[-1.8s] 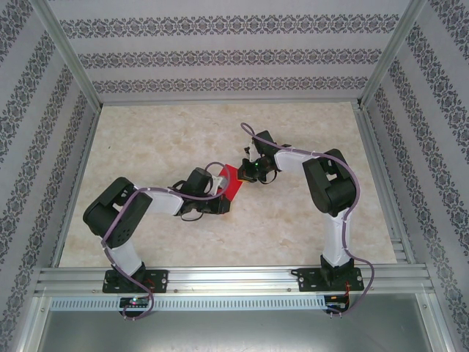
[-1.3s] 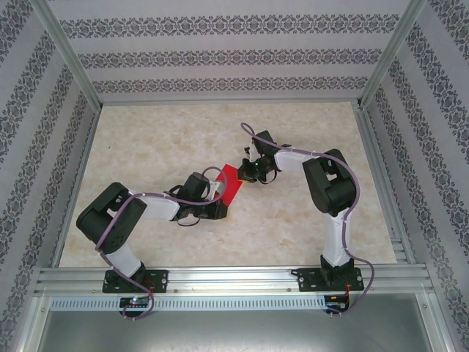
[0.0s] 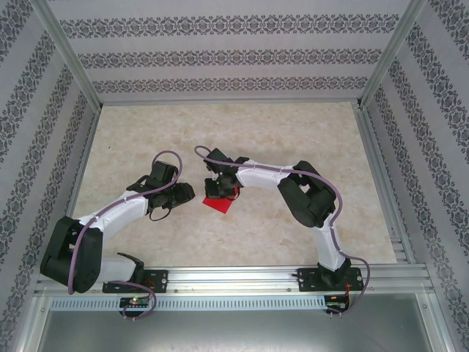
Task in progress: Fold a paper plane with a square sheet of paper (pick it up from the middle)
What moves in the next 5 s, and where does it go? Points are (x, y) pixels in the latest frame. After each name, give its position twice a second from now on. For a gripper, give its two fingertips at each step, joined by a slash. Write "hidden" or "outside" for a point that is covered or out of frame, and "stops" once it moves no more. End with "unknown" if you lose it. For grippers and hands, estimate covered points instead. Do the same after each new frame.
robot's left gripper: (181, 200)/(191, 195) (181, 203)/(193, 197) (200, 210)/(211, 205) (212, 214)/(222, 209) (214, 213)/(225, 208) (217, 214)/(229, 208) (221, 213)/(230, 208) (224, 209)/(233, 204) (229, 203)/(236, 200) (230, 202)/(231, 201) (230, 202)/(230, 202)
robot's right gripper: (210, 198)/(210, 198) (232, 210)/(235, 209) (229, 191)/(239, 191) (231, 191)/(238, 192) (233, 191)/(240, 193) (233, 191)/(240, 193) (233, 191)/(240, 193) (233, 191)/(240, 193) (234, 184)/(240, 187) (237, 191)/(243, 193) (233, 197)/(239, 198)

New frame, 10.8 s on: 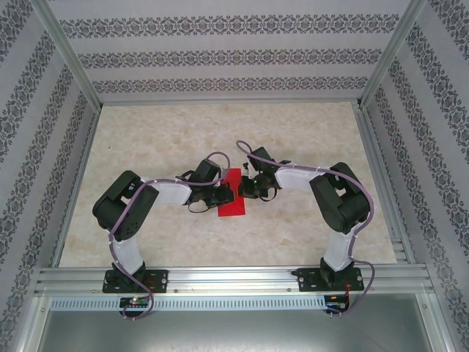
robot's left gripper: (233, 201)/(233, 201) (233, 201)/(233, 201) (232, 200)/(232, 200) (232, 197)/(232, 197) (232, 197)/(232, 197) (231, 197)/(232, 197) (219, 190)/(219, 190) (223, 195)/(223, 195) (230, 197)/(230, 197) (232, 197)/(232, 197) (234, 194)/(234, 194)
robot's right gripper: (240, 195)/(240, 195) (238, 189)/(243, 189) (243, 196)/(248, 197) (238, 189)/(244, 190) (238, 189)/(245, 190) (237, 191)/(238, 191) (230, 196)/(230, 196) (234, 194)/(234, 194) (237, 192)/(237, 192) stops

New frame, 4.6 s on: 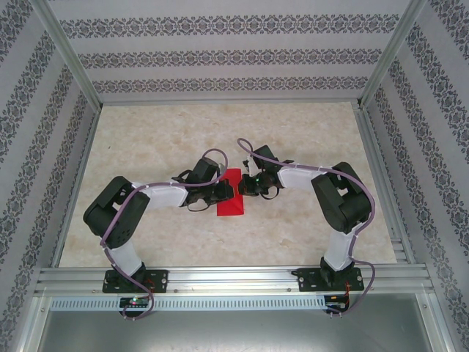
robot's right gripper: (239, 193)/(239, 193) (240, 193)/(240, 193) (241, 192)/(241, 192) (240, 192)/(240, 192) (240, 192)/(240, 192) (239, 191)/(243, 192) (240, 195)/(242, 196) (236, 206)/(237, 206) (240, 212)/(241, 213) stops

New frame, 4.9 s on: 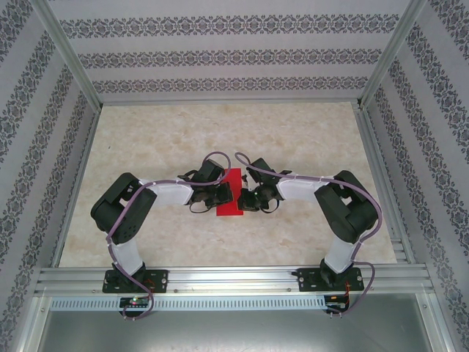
robot's left gripper: (230, 200)/(230, 200) (230, 200)/(230, 200) (230, 200)/(231, 200) (233, 200)/(234, 200) (234, 205)/(235, 205) (231, 203)/(232, 203) (225, 197)/(225, 197) (218, 191)/(218, 190) (214, 185)/(215, 185) (225, 194)/(225, 194) (223, 197)/(224, 196)
robot's right gripper: (239, 209)/(240, 209) (241, 211)/(242, 211) (239, 211)/(240, 211) (239, 212)/(240, 212) (239, 212)/(240, 212) (240, 213)/(240, 213) (240, 213)/(240, 213) (238, 212)/(239, 212) (238, 212)/(239, 212) (234, 203)/(234, 203) (230, 205)/(231, 205)

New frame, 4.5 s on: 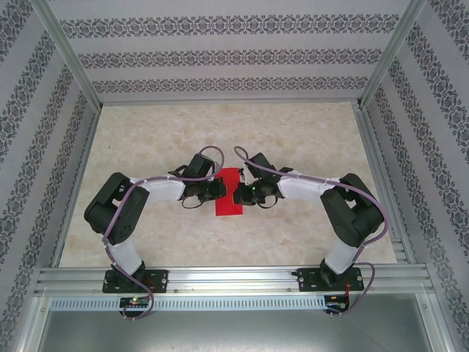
red sheet of paper: (229, 191) (229, 191) (229, 191) (228, 191) (227, 191) (227, 191) (228, 191) (227, 187) (227, 184) (224, 176) (220, 166)
robot's left gripper: (225, 194)/(225, 194) (223, 197)/(224, 196) (223, 197)/(223, 197) (222, 195)/(226, 194) (212, 195)/(220, 192) (216, 197)/(224, 194) (222, 198)/(229, 194) (226, 197)/(228, 196) (226, 187)/(227, 187) (212, 163)/(212, 163) (216, 173)/(216, 173)
robot's right gripper: (234, 203)/(235, 203) (230, 205)/(231, 205) (236, 210)/(236, 210) (246, 212)/(250, 213) (236, 186)/(244, 189) (235, 190)/(236, 190) (238, 188)/(239, 188) (237, 187)/(245, 190) (254, 170)/(272, 176) (280, 169)/(301, 179) (292, 174)/(314, 185)

